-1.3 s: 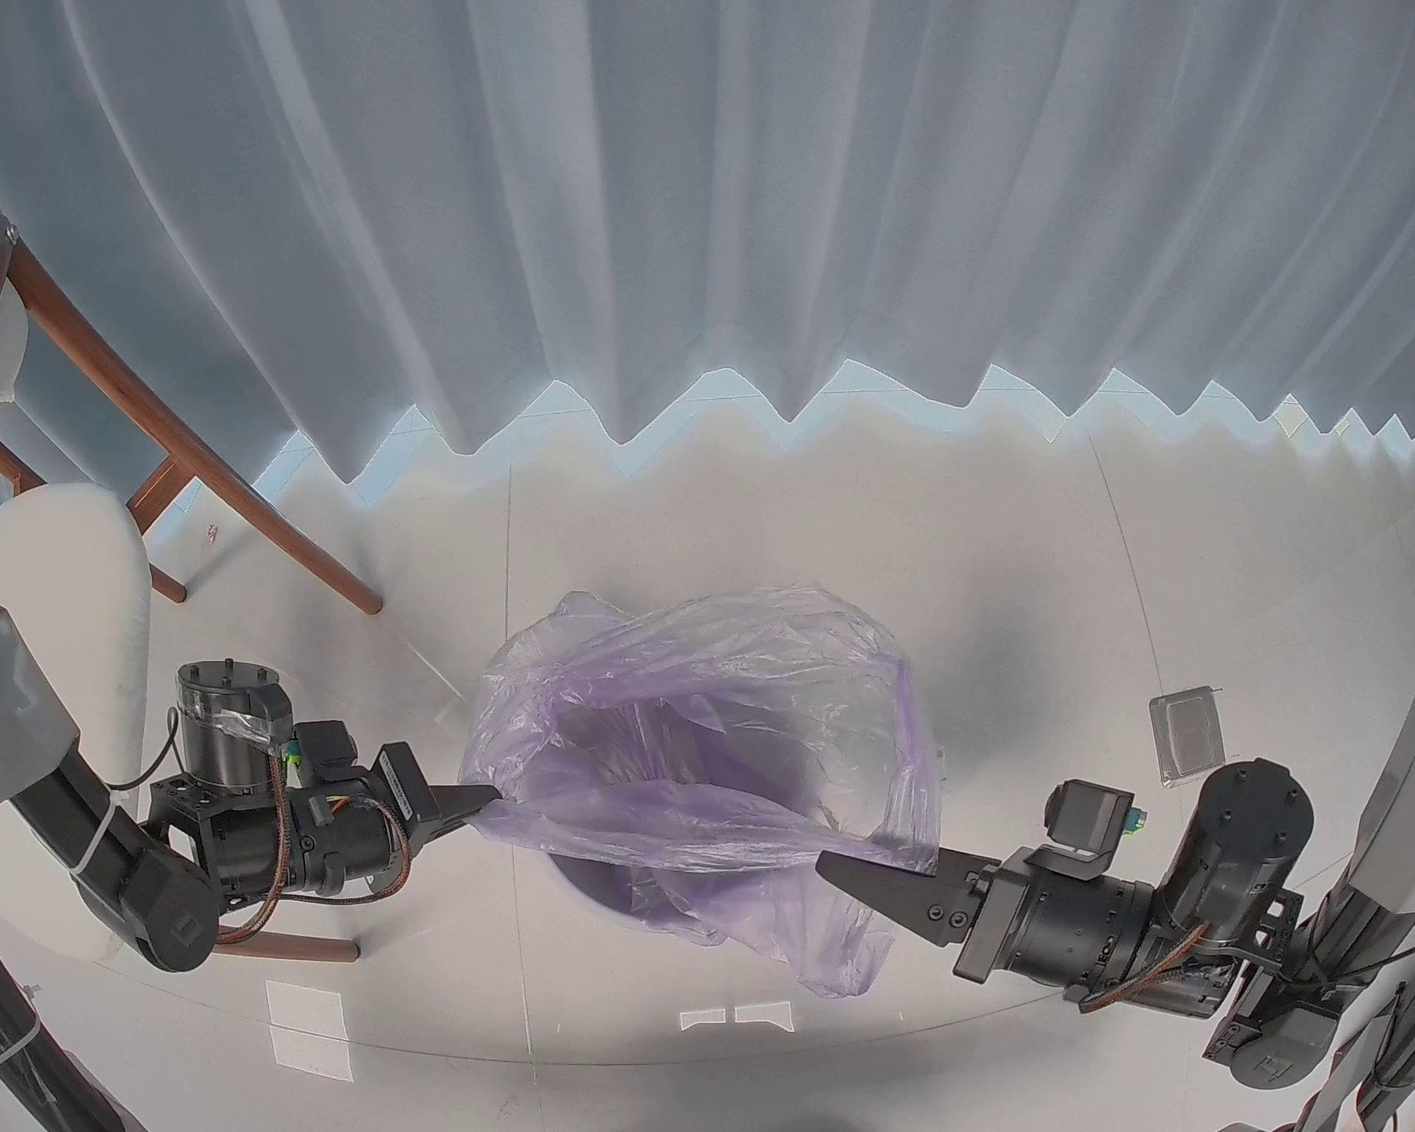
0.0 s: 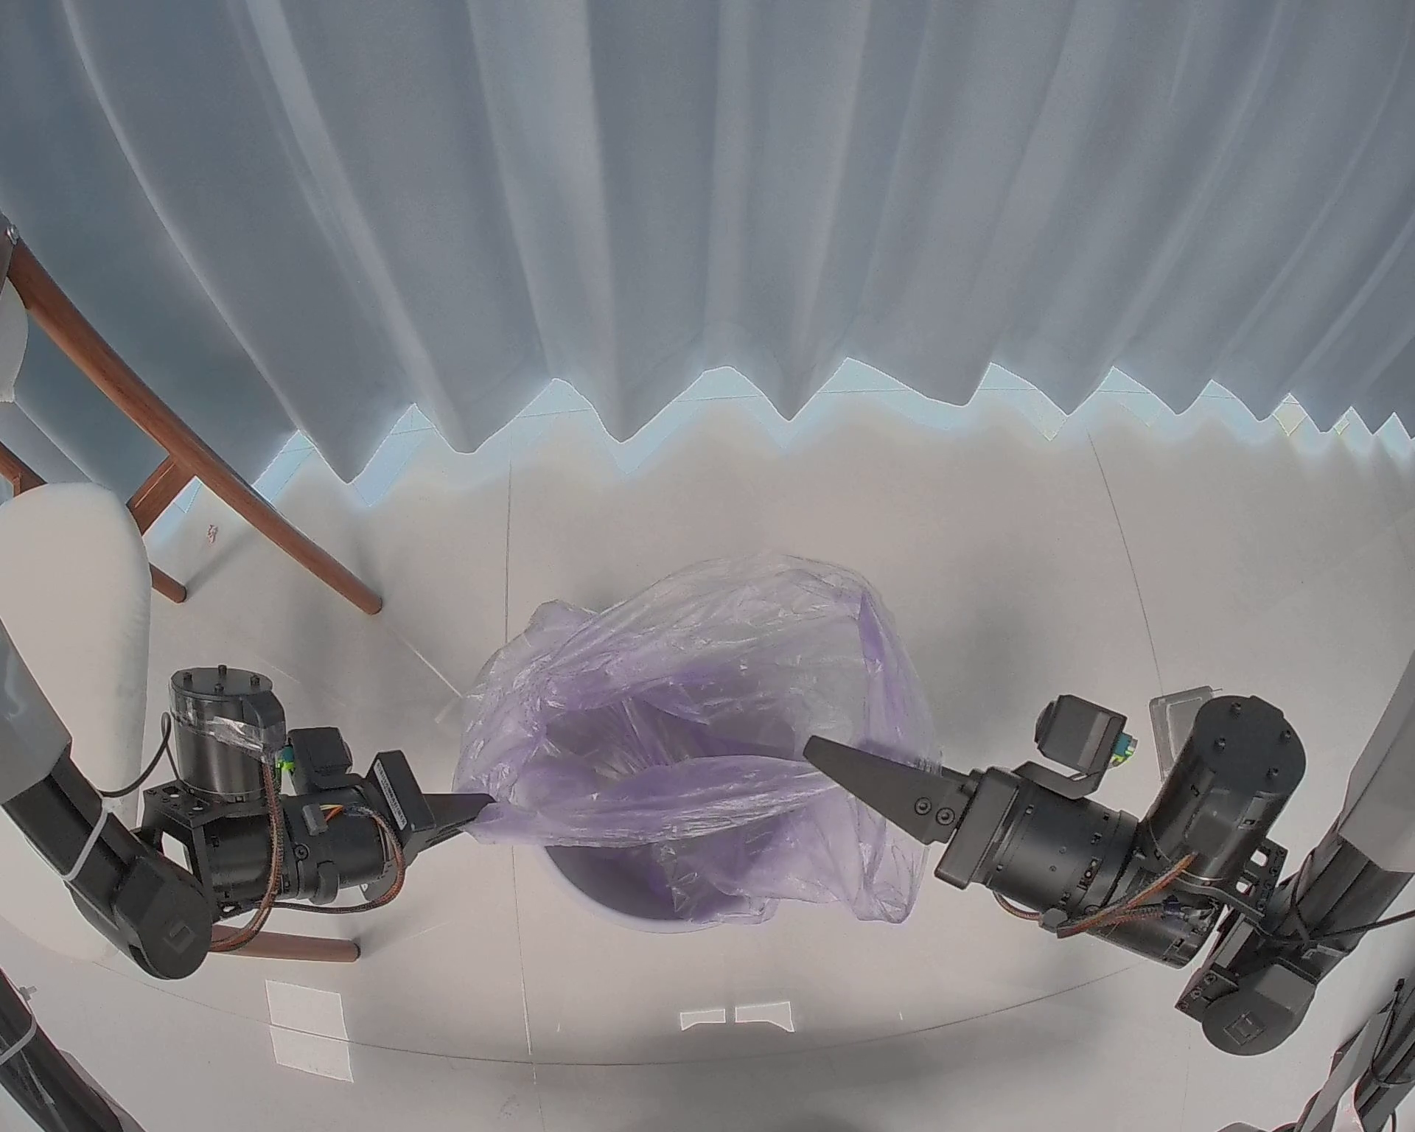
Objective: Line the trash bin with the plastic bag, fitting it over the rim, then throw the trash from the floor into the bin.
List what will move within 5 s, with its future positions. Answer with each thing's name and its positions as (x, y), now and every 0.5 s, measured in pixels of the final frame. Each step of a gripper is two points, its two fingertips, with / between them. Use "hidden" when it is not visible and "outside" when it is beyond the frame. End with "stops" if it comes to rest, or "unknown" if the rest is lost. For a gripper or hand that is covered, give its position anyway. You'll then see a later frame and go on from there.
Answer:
purple plastic bag: (703, 743) (704, 743) (705, 743) (704, 743) (705, 738) (704, 740) (680, 755) (652, 774) (685, 785) (673, 780) (662, 778)
robot's left gripper: (491, 807)/(493, 804) (489, 808)/(491, 805) (487, 814)/(490, 811) (488, 816)/(491, 812) (478, 811)/(481, 808) (459, 816)/(462, 814) (462, 798)/(465, 796) (509, 724)/(511, 720) (640, 802)/(642, 798) (616, 818)/(618, 814) (577, 797)/(578, 793)
robot's right gripper: (818, 754)/(865, 759) (866, 755)/(869, 756) (897, 871)/(912, 864) (836, 763)/(897, 766) (885, 778)/(888, 778) (902, 770)/(905, 771) (823, 813)/(827, 813) (725, 802)/(729, 802) (769, 811)/(774, 811) (725, 756)/(730, 756) (670, 786)/(675, 787)

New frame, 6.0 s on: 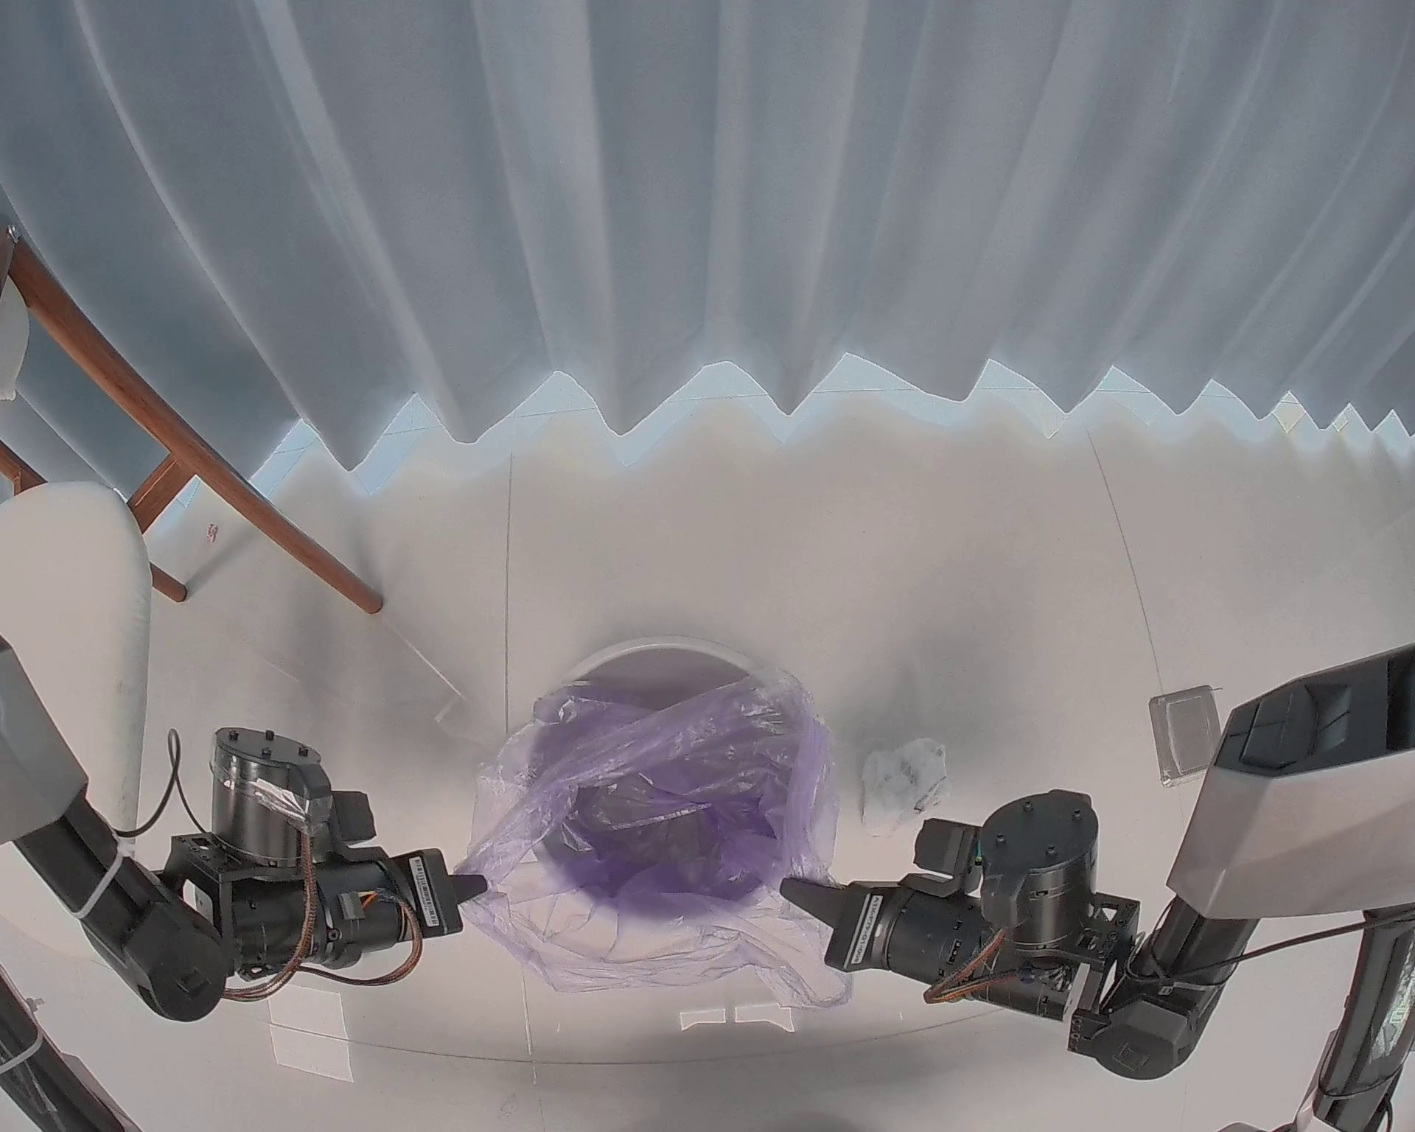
robot's left gripper: (480, 886)/(484, 885) (486, 871)/(491, 870) (478, 858)/(483, 857) (440, 861)/(538, 869) (408, 774)/(520, 830) (499, 726)/(599, 802) (535, 722)/(633, 793) (560, 718)/(656, 784) (574, 741)/(648, 793) (602, 748)/(607, 751) (566, 694)/(570, 697)
robot's right gripper: (791, 890)/(796, 891) (829, 873)/(834, 873) (856, 856)/(862, 856) (838, 894)/(920, 896) (856, 862)/(935, 862) (862, 870)/(942, 862) (857, 884)/(938, 873) (854, 888)/(935, 876) (848, 897)/(929, 882) (847, 899)/(929, 884) (844, 908)/(926, 893)

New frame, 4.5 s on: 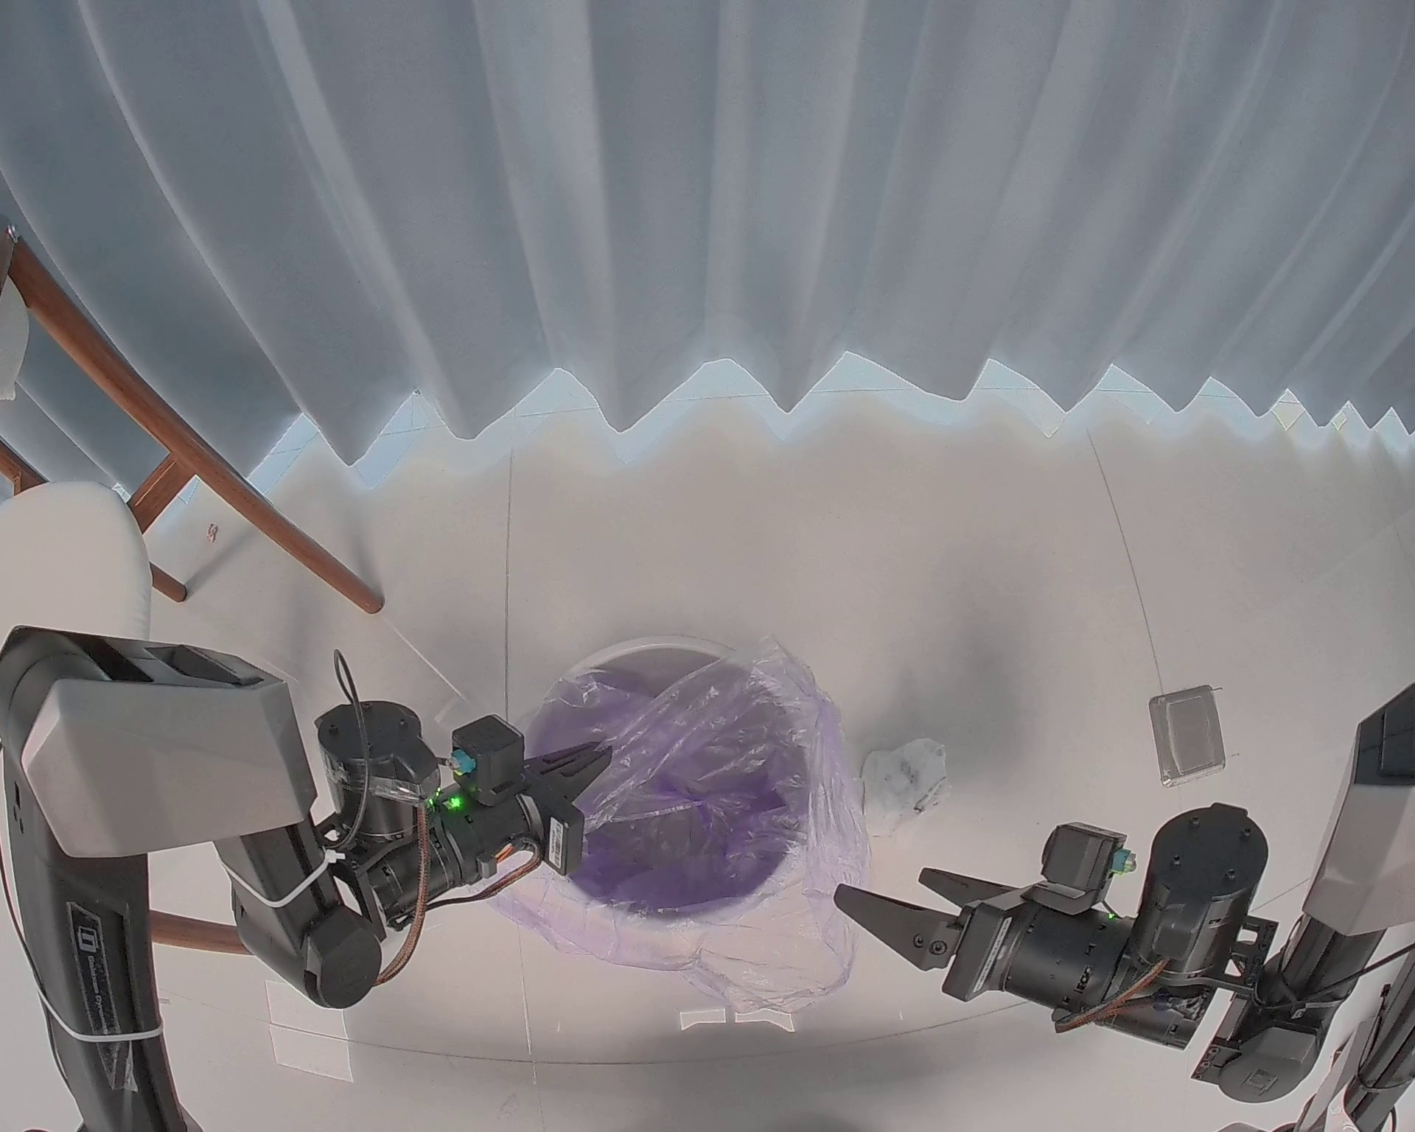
purple plastic bag: (677, 820) (677, 814) (677, 808) (675, 805) (674, 801) (677, 785) (687, 761) (689, 753) (688, 755) (688, 763) (688, 769)
robot's left gripper: (602, 748)/(607, 751) (566, 694)/(570, 697) (545, 655)/(550, 658) (535, 637)/(540, 639) (526, 630)/(531, 632) (518, 618)/(521, 617) (503, 588)/(506, 586) (511, 612)/(514, 610) (509, 617)/(511, 615) (515, 637)/(517, 634) (505, 672)/(507, 670)
robot's right gripper: (847, 899)/(929, 884) (844, 908)/(926, 893) (836, 908)/(931, 873) (805, 803)/(907, 769) (836, 780)/(848, 776) (860, 708)/(864, 709) (869, 632)/(872, 634) (860, 622)/(863, 624) (842, 621)/(845, 623) (840, 628)/(843, 630) (847, 656)/(850, 658)

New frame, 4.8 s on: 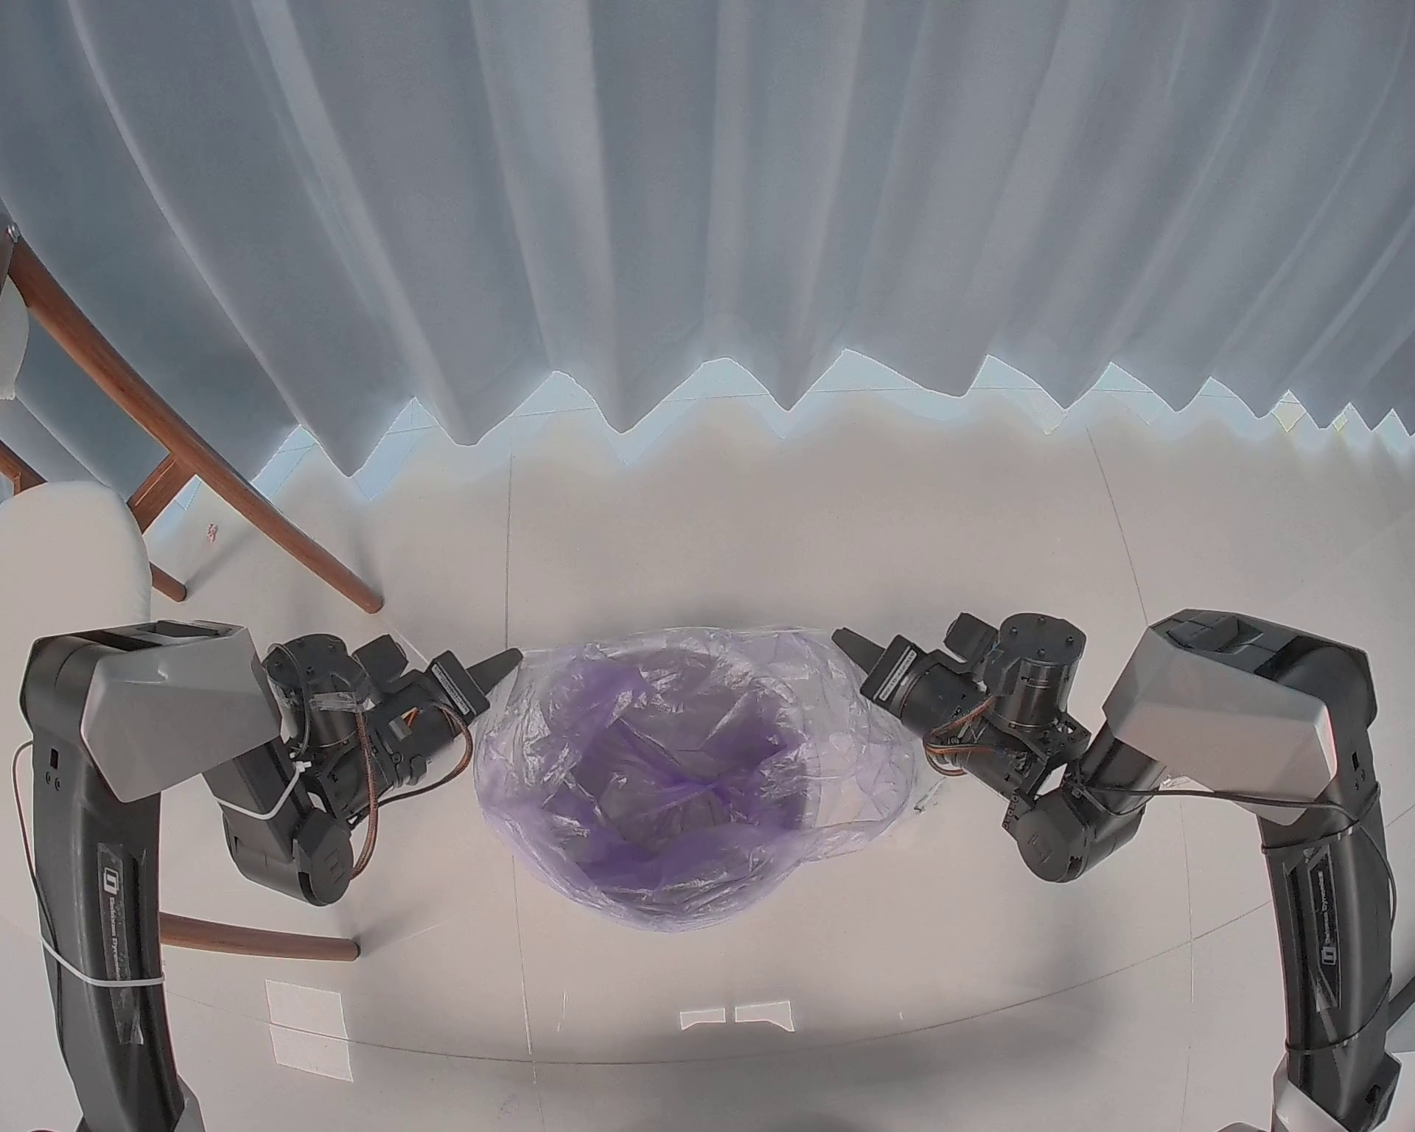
purple plastic bag: (688, 767) (688, 772) (688, 776) (688, 778) (688, 778) (688, 778) (688, 778) (688, 781) (684, 791) (680, 808) (679, 814)
robot's left gripper: (508, 656)/(510, 654) (497, 672)/(500, 670) (472, 704)/(510, 660) (428, 712)/(470, 655) (445, 824)/(496, 772) (505, 888)/(560, 834) (526, 877)/(582, 823) (548, 863)/(577, 833) (539, 849)/(542, 847) (514, 905)/(517, 903) (495, 912)/(498, 911)
robot's right gripper: (845, 640)/(847, 642) (850, 660)/(853, 662) (838, 655)/(884, 685) (880, 695)/(932, 735) (903, 820)/(962, 850) (850, 815)/(905, 856) (840, 824)/(897, 866) (862, 836)/(881, 850) (876, 867)/(880, 870) (856, 935)/(861, 936) (858, 930)/(862, 931)

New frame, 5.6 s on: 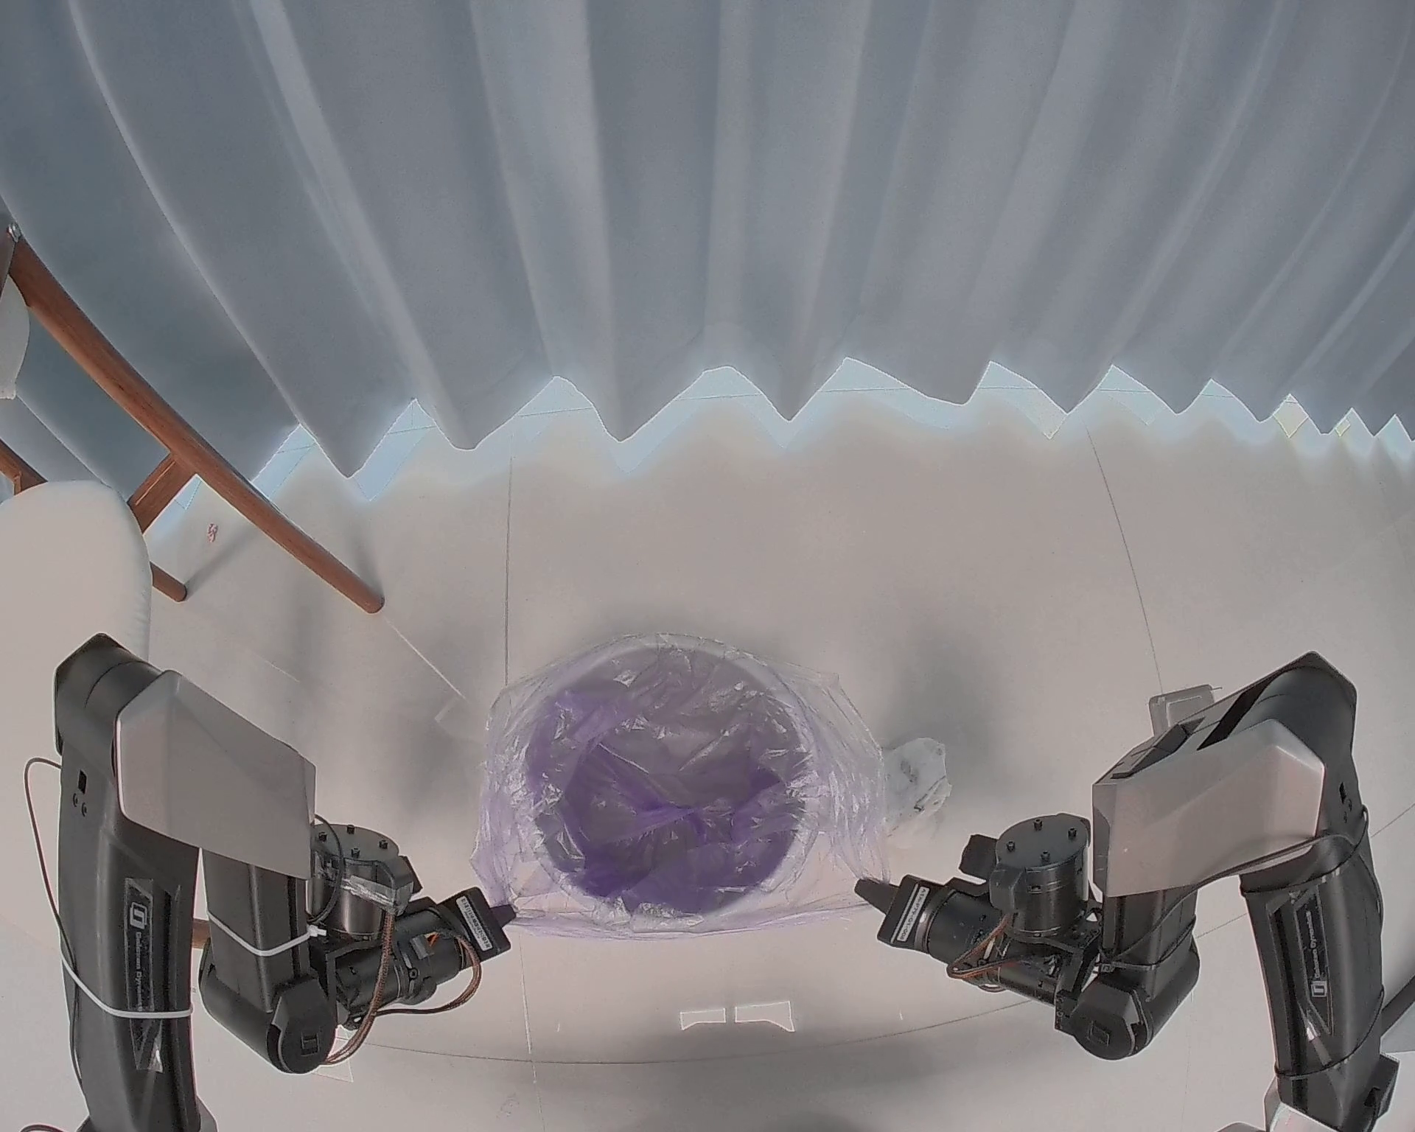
robot's left gripper: (505, 914)/(509, 912) (483, 936)/(529, 914) (436, 914)/(511, 879) (399, 720)/(421, 654) (432, 740)/(487, 706) (457, 768)/(516, 734) (465, 781)/(522, 747) (495, 763)/(498, 762) (504, 735)/(507, 733) (509, 748)/(511, 746) (487, 775)/(532, 739)
robot's right gripper: (867, 889)/(870, 890) (850, 890)/(895, 901) (847, 925)/(923, 943) (864, 893)/(935, 903) (867, 926)/(938, 917) (881, 915)/(948, 903) (887, 903)/(952, 893) (886, 905)/(952, 897) stops

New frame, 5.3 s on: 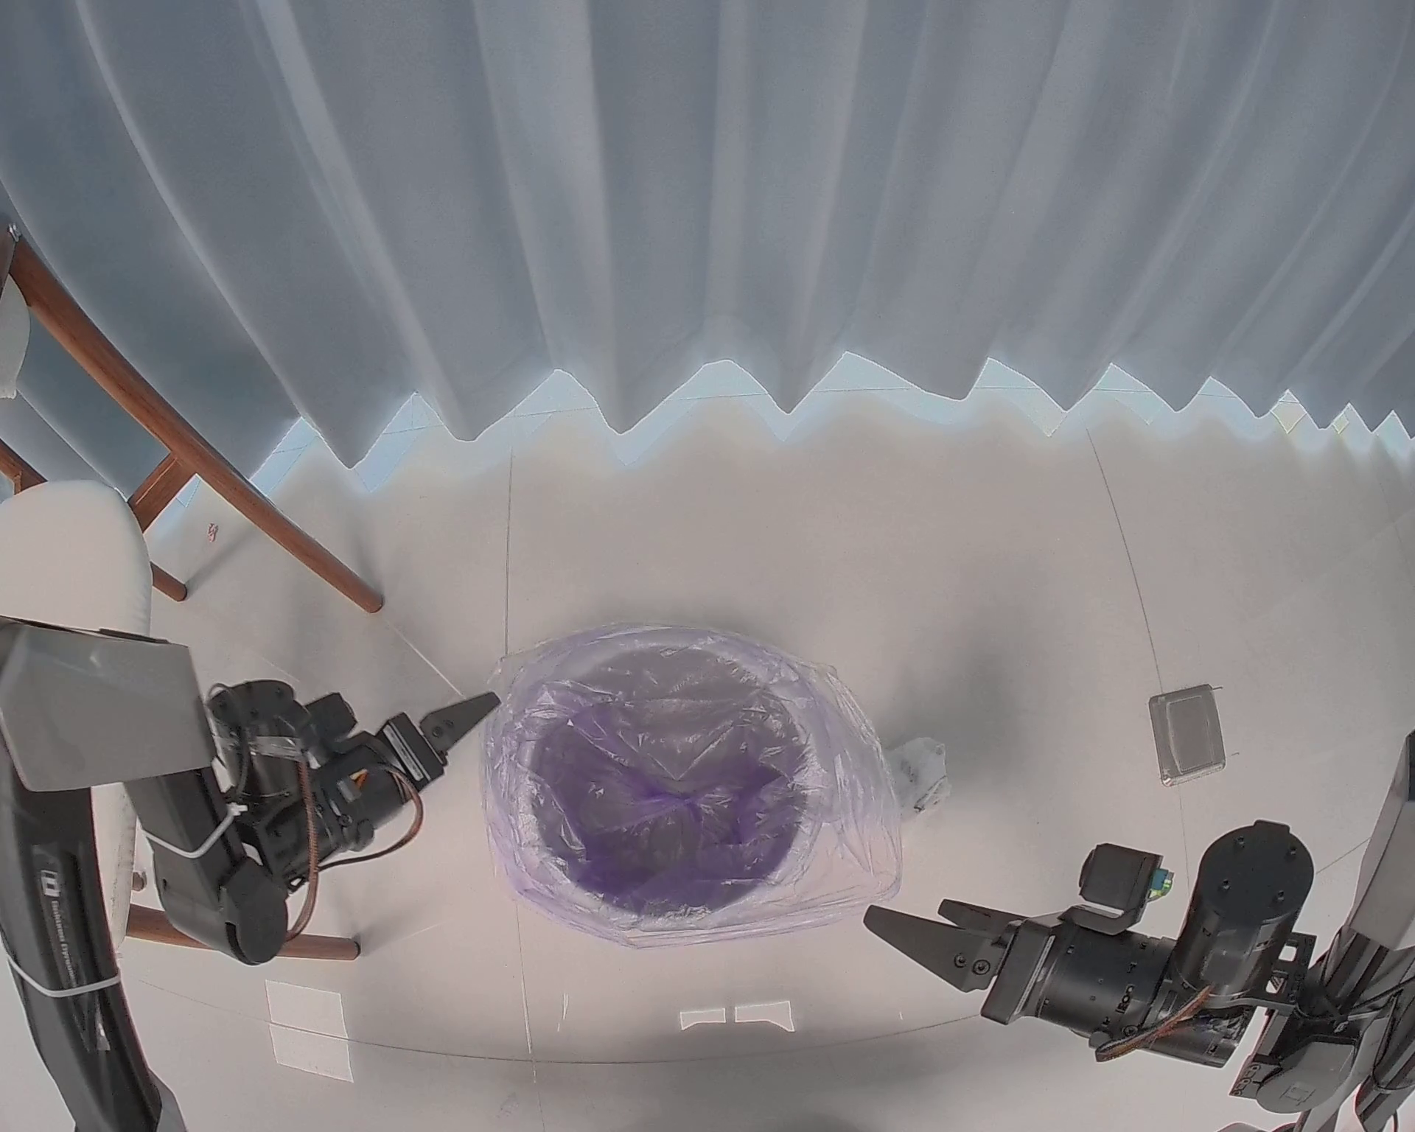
robot's left gripper: (439, 744)/(488, 697) (381, 651)/(421, 603) (397, 646)/(451, 673) (402, 674)/(464, 721) (402, 675)/(464, 723) (402, 675)/(464, 723) (402, 678)/(464, 728) (403, 680)/(465, 730) (404, 685)/(466, 735) (405, 686)/(471, 743) (409, 691)/(475, 750)
robot's right gripper: (876, 921)/(948, 916) (863, 878)/(949, 871) (856, 742)/(925, 730) (851, 700)/(915, 682) (817, 707)/(880, 685) (817, 702)/(839, 694) (827, 642)/(829, 643) (830, 627)/(833, 629) (827, 674)/(830, 676) (823, 708)/(827, 710) (824, 691)/(861, 728)

